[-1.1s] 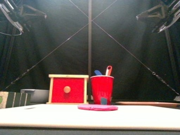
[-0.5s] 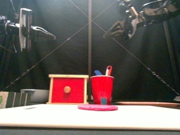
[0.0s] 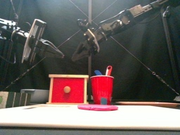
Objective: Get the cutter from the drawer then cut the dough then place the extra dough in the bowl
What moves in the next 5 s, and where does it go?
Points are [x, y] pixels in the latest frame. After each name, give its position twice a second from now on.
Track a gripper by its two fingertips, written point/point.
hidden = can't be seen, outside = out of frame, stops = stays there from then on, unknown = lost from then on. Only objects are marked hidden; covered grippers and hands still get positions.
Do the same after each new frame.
robot's left gripper: [58, 54]/[58, 54] [58, 69]/[58, 69] [60, 68]/[60, 67] [59, 70]/[60, 70] [55, 77]/[64, 66] [56, 86]/[67, 75] [57, 91]/[69, 81] [59, 91]/[68, 83] [59, 91]/[68, 84] [57, 91]/[67, 83] [57, 90]/[66, 81]
robot's right gripper: [75, 55]/[75, 55] [69, 72]/[69, 72] [71, 74]/[71, 74] [73, 76]/[73, 76] stops

